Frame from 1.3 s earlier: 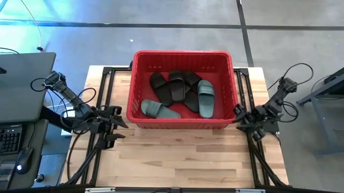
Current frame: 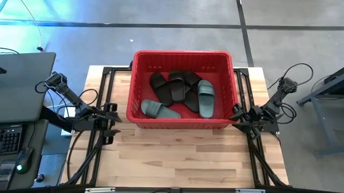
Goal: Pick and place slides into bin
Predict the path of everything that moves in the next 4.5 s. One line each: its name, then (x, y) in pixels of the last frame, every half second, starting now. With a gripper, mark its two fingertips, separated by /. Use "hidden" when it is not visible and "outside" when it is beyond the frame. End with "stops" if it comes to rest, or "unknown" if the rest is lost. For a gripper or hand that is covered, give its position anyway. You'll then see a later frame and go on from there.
left gripper: (122, 122)/(121, 131) (124, 122)/(123, 131) (126, 122)/(124, 130) (128, 123)/(126, 131) stops
right gripper: (228, 118)/(232, 125) (226, 120)/(230, 127) (225, 122)/(228, 128) stops

